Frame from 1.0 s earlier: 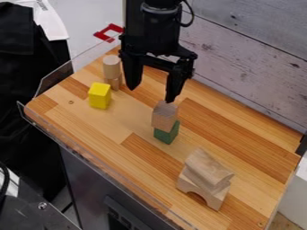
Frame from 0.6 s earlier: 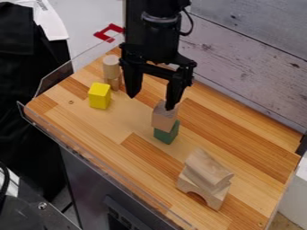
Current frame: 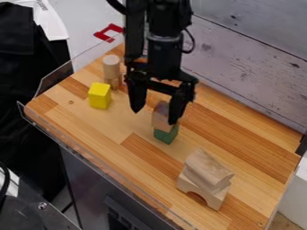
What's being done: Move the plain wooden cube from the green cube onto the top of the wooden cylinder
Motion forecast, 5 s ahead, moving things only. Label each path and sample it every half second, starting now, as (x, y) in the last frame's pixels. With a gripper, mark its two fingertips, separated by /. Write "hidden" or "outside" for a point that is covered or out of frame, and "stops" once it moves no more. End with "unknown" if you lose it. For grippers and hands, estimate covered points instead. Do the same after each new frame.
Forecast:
plain wooden cube: (165, 116) (163, 116) (155, 112) (131, 67) (122, 49) (118, 48) (113, 48) (112, 50) stops
black robot gripper: (136, 112)/(172, 124) (137, 118)/(171, 129) (138, 121)/(163, 128) (116, 79)/(142, 83) (107, 59)/(132, 62) (103, 58)/(127, 61) (99, 58)/(121, 60) (97, 60)/(119, 62) (95, 60)/(118, 62) (93, 59)/(117, 61) (87, 54)/(117, 56)

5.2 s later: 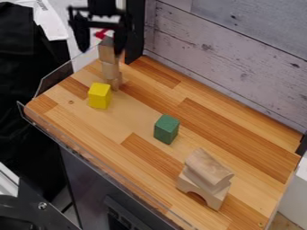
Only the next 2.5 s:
black robot gripper: (84, 52)/(118, 55) (106, 64)/(141, 72) (129, 82)/(165, 93) (150, 101)/(183, 113) (148, 103)/(182, 114) (148, 103)/(182, 114)

